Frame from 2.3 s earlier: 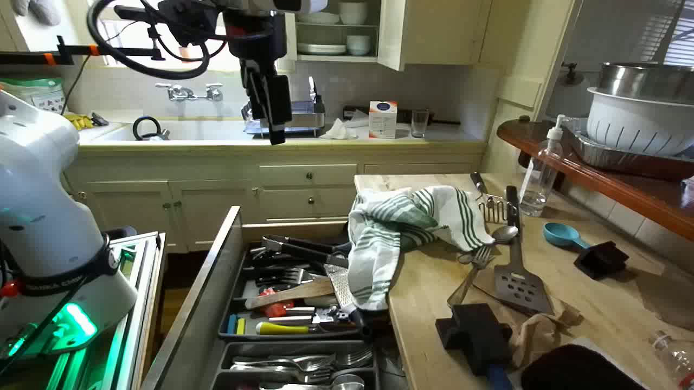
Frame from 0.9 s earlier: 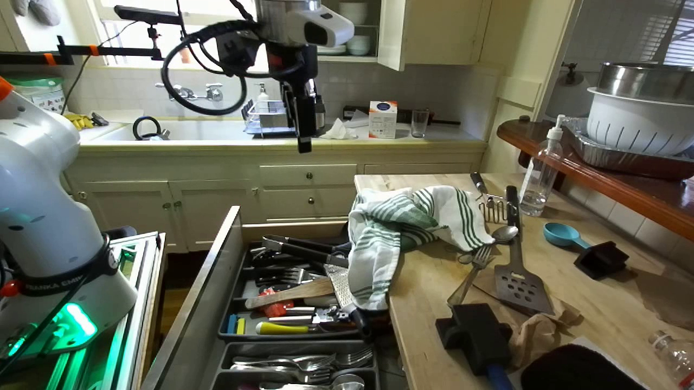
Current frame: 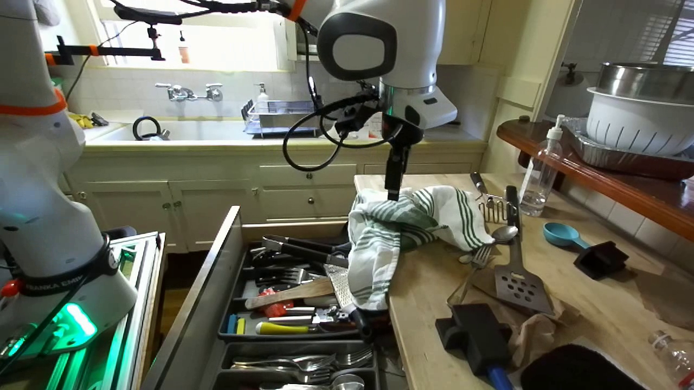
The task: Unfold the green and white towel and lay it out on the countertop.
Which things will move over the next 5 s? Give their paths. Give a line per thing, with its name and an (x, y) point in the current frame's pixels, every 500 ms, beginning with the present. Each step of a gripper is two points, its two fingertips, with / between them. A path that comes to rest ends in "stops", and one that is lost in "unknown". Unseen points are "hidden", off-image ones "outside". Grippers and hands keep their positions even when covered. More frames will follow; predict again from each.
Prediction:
green and white striped towel: (403, 232) (403, 232) (403, 232) (403, 232) (402, 232) (395, 224) (386, 220) (382, 218) (379, 215) (376, 215) (373, 221)
gripper: (393, 200)/(399, 175) (414, 221)/(427, 197) (415, 229)/(429, 205) (415, 234)/(423, 219) (418, 215)/(419, 214) (404, 179)/(404, 178) (361, 153)/(360, 152) (360, 152)/(360, 151) (363, 145)/(362, 144) (362, 140)/(361, 140) (367, 144)/(356, 138)

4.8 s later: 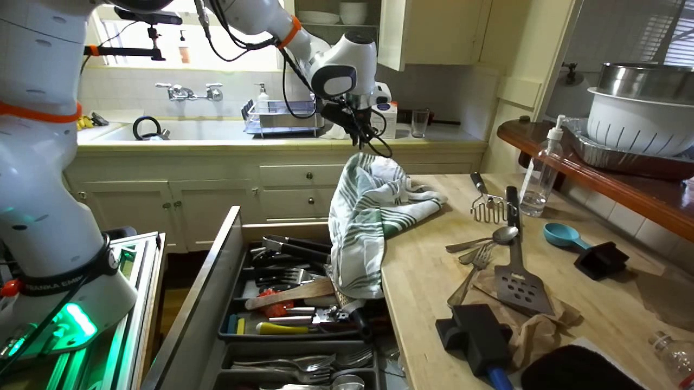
green and white striped towel: (373, 219) (374, 224) (374, 224) (374, 224) (374, 224) (374, 224) (374, 224) (376, 223) (382, 223) (390, 225) (406, 236)
gripper: (361, 148)/(356, 145) (387, 136)/(369, 128) (414, 151)/(389, 145) (415, 158)/(390, 151) (412, 180)/(390, 171) (403, 192)/(385, 184) (395, 201)/(383, 196) (401, 188)/(399, 187) (436, 172)/(433, 172) (463, 179)/(461, 179) (537, 229)/(533, 229)

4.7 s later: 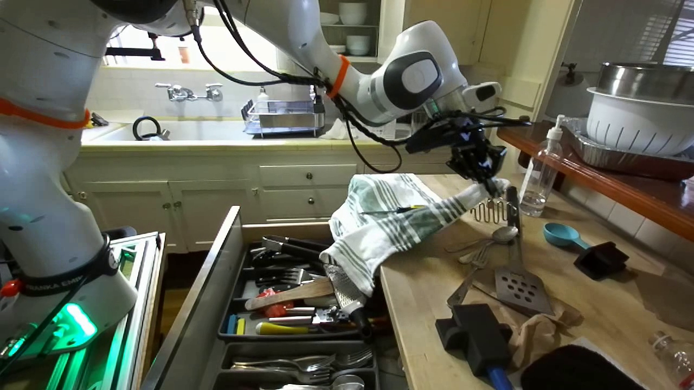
green and white striped towel: (393, 226) (413, 241) (425, 250) stops
yellow and black screwdriver: (402, 210) (413, 216) (420, 219) (420, 219) (420, 219) (420, 219) (420, 219) (419, 219) (419, 219) (419, 219) (439, 201)
gripper: (491, 192)/(488, 192) (552, 246)/(543, 247) (515, 221)/(489, 221) (455, 191)/(433, 185) (432, 199)/(420, 181) (437, 200)/(426, 178) (443, 207)/(427, 187) (443, 216)/(427, 198) (443, 223)/(428, 209) (438, 222)/(431, 215) (457, 204)/(449, 198)

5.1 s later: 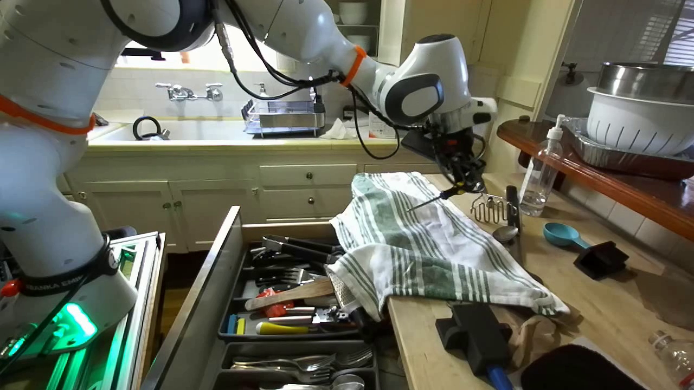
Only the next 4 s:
yellow and black screwdriver: (447, 194) (484, 199) (499, 203) (534, 228) (544, 243) (548, 255) (560, 261) stops
gripper: (470, 191)/(461, 186) (505, 188)/(493, 187) (517, 189)/(503, 189) (541, 215)/(526, 218) (544, 228)/(531, 232) (545, 236)/(532, 240) (558, 227)/(530, 237) (591, 187)/(541, 198) (591, 152)/(533, 160)

